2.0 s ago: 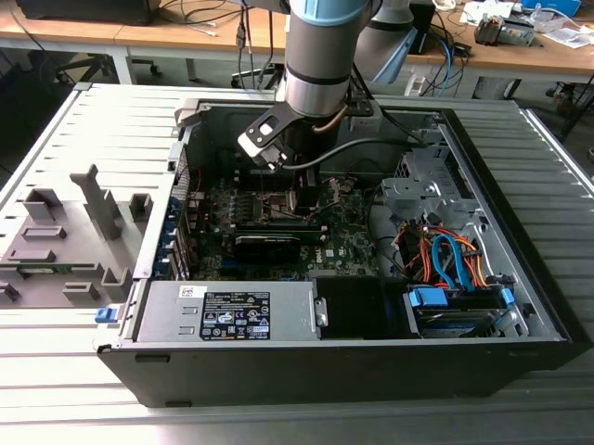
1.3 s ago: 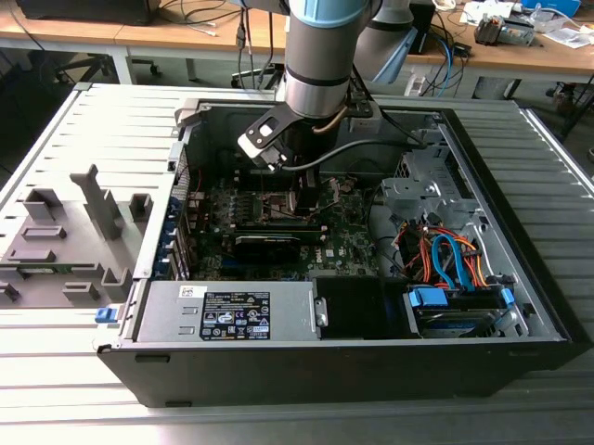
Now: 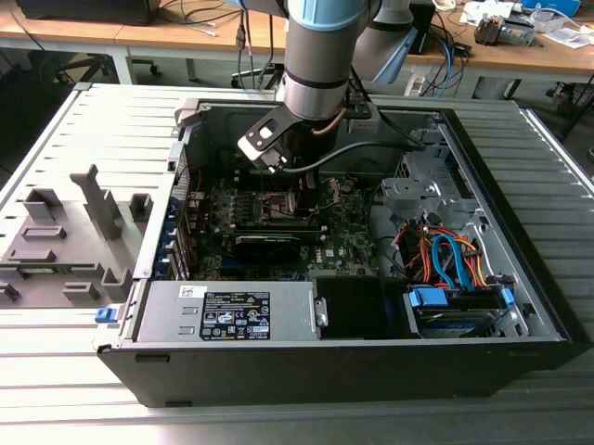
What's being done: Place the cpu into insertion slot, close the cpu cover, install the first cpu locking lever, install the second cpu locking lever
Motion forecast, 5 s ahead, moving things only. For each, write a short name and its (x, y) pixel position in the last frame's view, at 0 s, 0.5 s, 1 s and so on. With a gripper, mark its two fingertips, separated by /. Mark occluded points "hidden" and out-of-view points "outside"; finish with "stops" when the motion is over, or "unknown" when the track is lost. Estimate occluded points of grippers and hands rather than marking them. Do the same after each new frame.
gripper: (300, 215)/(298, 195) (300, 215)/(297, 195) (299, 214)/(296, 195) (298, 213)/(296, 194) (297, 213)/(295, 193) (296, 212)/(294, 193) (295, 212)/(293, 193) (294, 211)/(292, 192) (294, 209)/(292, 190) stops

